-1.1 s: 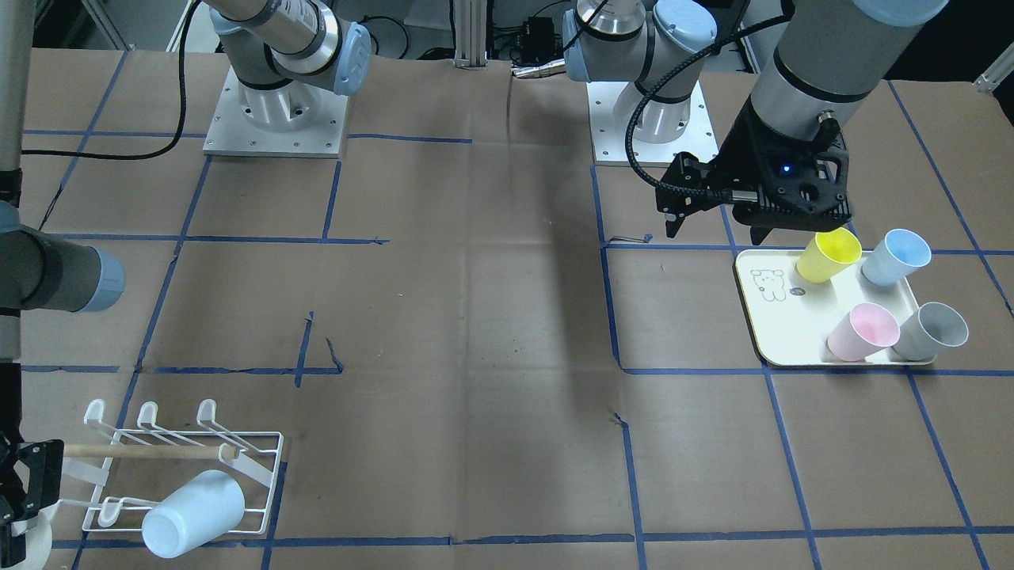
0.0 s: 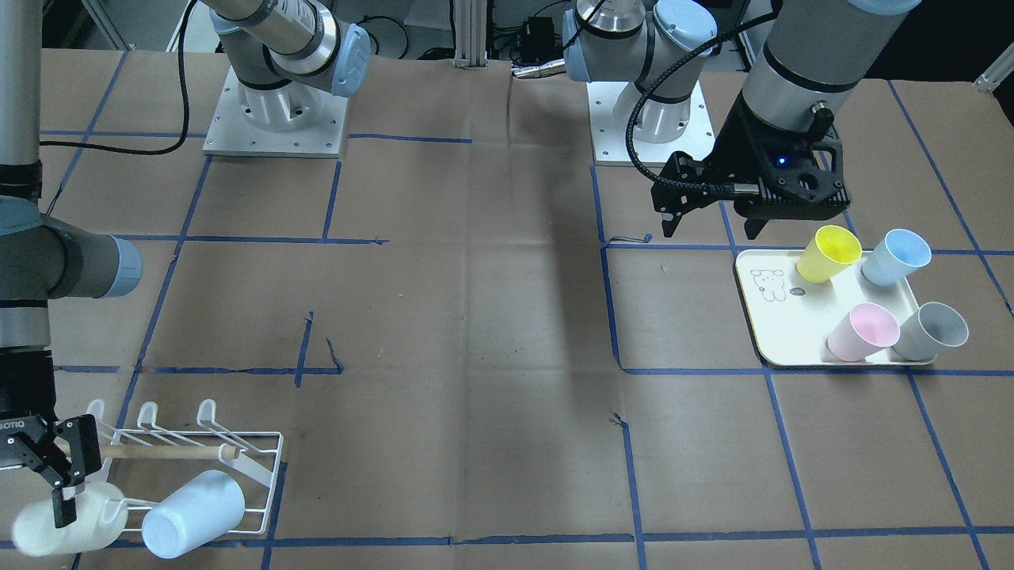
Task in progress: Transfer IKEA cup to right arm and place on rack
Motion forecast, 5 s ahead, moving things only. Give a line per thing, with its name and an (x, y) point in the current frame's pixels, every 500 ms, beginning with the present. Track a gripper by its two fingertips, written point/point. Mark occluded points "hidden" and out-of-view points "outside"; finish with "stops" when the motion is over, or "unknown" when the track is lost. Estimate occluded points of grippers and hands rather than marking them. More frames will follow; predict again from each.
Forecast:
robot's right gripper: (58, 528)/outside (66, 523)/outside (64, 513)/outside (108, 467)/(9, 487) (221, 338)/(128, 354) (272, 204)/(190, 215) (268, 155)/(191, 155) (279, 175)/(203, 175) (312, 189)/(234, 191) stops

